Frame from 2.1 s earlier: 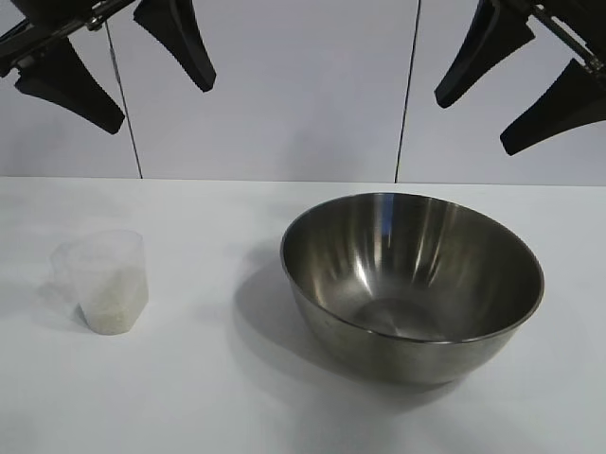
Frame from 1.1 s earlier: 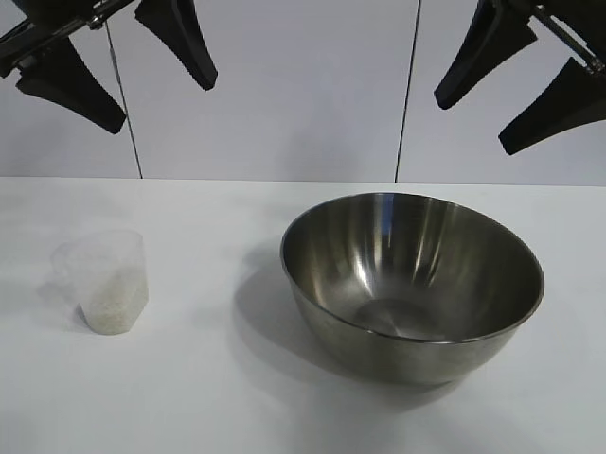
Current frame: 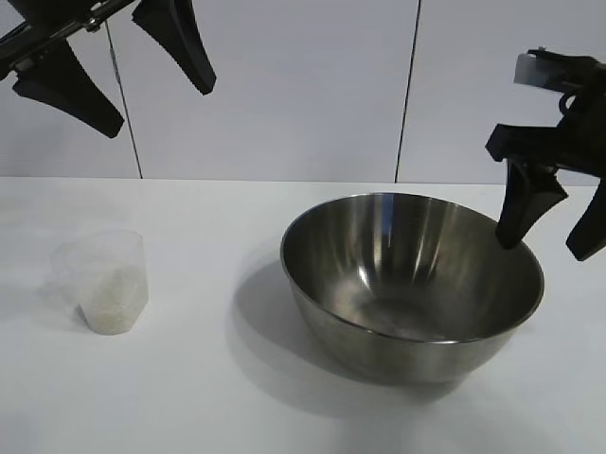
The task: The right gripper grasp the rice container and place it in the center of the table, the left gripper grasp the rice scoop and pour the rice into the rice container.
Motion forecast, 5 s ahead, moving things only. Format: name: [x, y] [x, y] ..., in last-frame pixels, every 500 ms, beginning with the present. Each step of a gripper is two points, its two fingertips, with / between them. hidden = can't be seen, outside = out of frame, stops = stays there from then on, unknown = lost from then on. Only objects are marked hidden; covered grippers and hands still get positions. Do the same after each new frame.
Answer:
stainless steel bowl: [412, 287] [412, 287] [406, 287] [393, 247] [344, 248] [317, 285] stops
robot's left gripper: [134, 130]/[193, 102] [134, 130]/[193, 102] [136, 127]/[194, 99] [137, 125]/[195, 97] [137, 125]/[195, 97] [137, 125]/[195, 98] [137, 125]/[194, 99] [137, 125]/[194, 99] [141, 123]/[197, 96] [135, 126]/[190, 104] [52, 88]/[112, 79]
robot's right gripper: [522, 245]/[570, 254] [494, 280]/[539, 290] [496, 295]/[500, 296] [494, 237]/[495, 237] [437, 248]/[438, 248] [416, 284]/[417, 284] [398, 275]/[431, 284] [451, 222]/[493, 236] [554, 148]/[602, 164] stops

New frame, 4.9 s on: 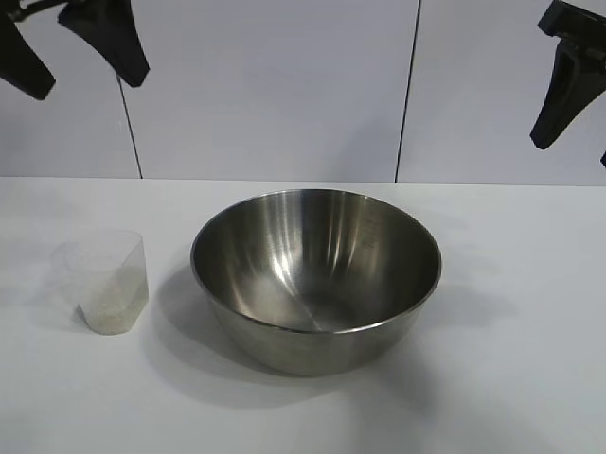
clear plastic rice scoop: [105, 279] [105, 279] [105, 279] [105, 279] [105, 279] [105, 279] [107, 279] [114, 277] [113, 277] [119, 274] [123, 272]
robot's left gripper: [63, 97]/[123, 88] [19, 184]/[81, 179] [18, 157]/[76, 167] outside/[53, 149] outside/[15, 211] outside/[26, 307] outside/[41, 316] [7, 304]/[66, 304] [1, 293]/[58, 293] [20, 279]/[74, 279] [34, 270]/[72, 270]
robot's right gripper: [553, 148]/[601, 165] [553, 148]/[601, 165] [552, 147]/[600, 164] [550, 144]/[597, 161] [549, 143]/[597, 160] [548, 142]/[596, 160] [548, 142]/[595, 159] [548, 142]/[595, 159] [547, 139]/[593, 156] [545, 136]/[592, 153] [545, 135]/[591, 152]

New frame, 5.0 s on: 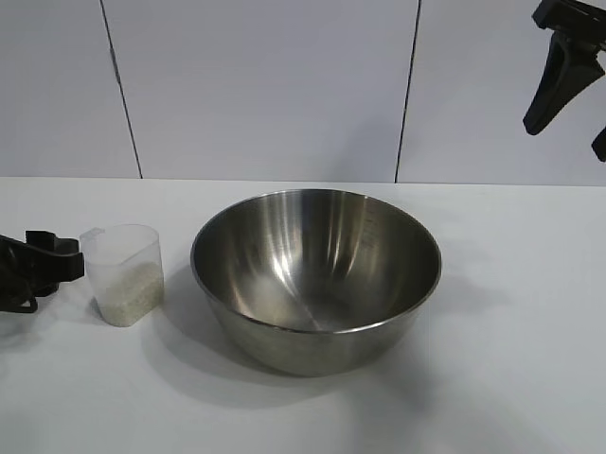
clear plastic rice scoop: [123, 272] [123, 272] [123, 272] [133, 272] [145, 272] [145, 272] [145, 272] [148, 271] [158, 270] [160, 270] [153, 266]
robot's left gripper: [34, 270]/[72, 270] [35, 270]/[72, 270] [40, 281]/[82, 282] [51, 296]/[91, 299] [56, 289]/[95, 292] [61, 278]/[100, 281] [62, 276]/[101, 279] [74, 298]/[112, 302] [95, 270]/[131, 274] [105, 267]/[131, 271] [122, 271]/[123, 271]
robot's right gripper: [545, 135]/[591, 152] [544, 134]/[590, 151] [544, 134]/[590, 151] [543, 134]/[589, 151] [541, 130]/[586, 147] [541, 130]/[586, 147] [541, 130]/[586, 147] [541, 129]/[586, 146] [540, 126]/[585, 143] stops

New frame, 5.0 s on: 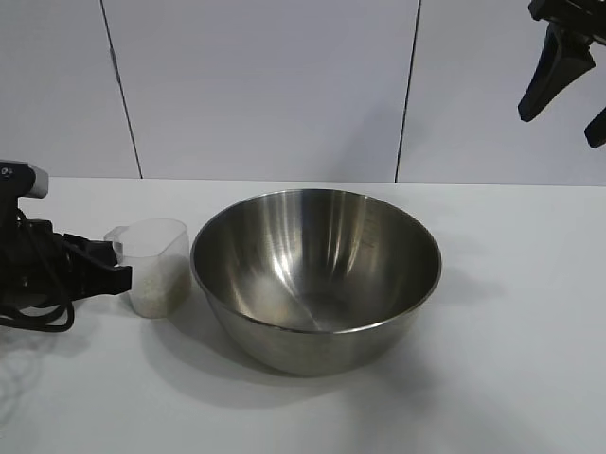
clear plastic rice scoop: [152, 266] [150, 255] [154, 209] [169, 171] [209, 150] [244, 164] [239, 142] [245, 144] [251, 145] [248, 140] [247, 125]
robot's left gripper: [122, 271]/[122, 271] [119, 258]/[120, 258] [115, 180]/[116, 180] [126, 163]/[126, 164] [182, 132]/[182, 132] [225, 133]/[225, 134] [222, 109]/[223, 110] [258, 103]/[259, 104] [261, 107]/[261, 108] [255, 98]/[255, 99] [271, 77]/[271, 78]

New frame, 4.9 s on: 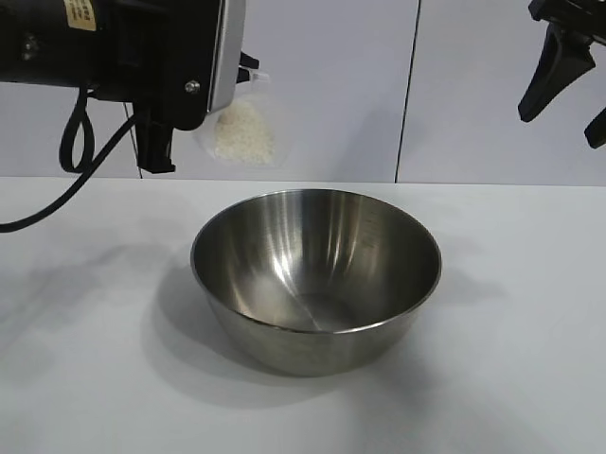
clear plastic rice scoop: [243, 125] [262, 125] [256, 119] [254, 114] [269, 120] [267, 119] [259, 114] [252, 109] [247, 111] [246, 112] [255, 107]
robot's left gripper: [260, 77]/[260, 78] [279, 72]/[279, 73] [276, 68]/[276, 69] [278, 44]/[278, 45] [295, 46]/[295, 47] [295, 43]/[294, 44] [295, 35]/[294, 36] [290, 18]/[289, 19] [288, 28]/[287, 29] [288, 30]/[287, 31] [297, 31]/[296, 32]

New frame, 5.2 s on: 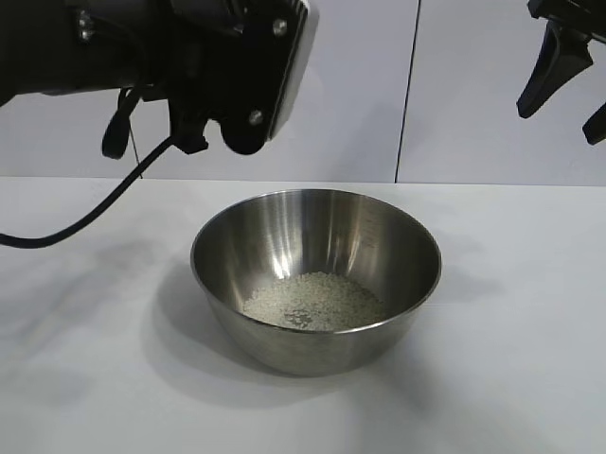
clear plastic rice scoop: [259, 104] [249, 93] [224, 102] [169, 95] [92, 80] [56, 113] [43, 160] [70, 211] [82, 270] [72, 269] [83, 269]
robot's left gripper: [291, 32]/[291, 33] [233, 41]/[234, 43] [162, 70]/[163, 71] [116, 74]/[117, 74] [37, 113]/[38, 112] [15, 127]/[15, 127] outside [34, 212]/[34, 212] [38, 279]/[39, 279] [18, 275]/[35, 275] [1, 277]/[35, 278]

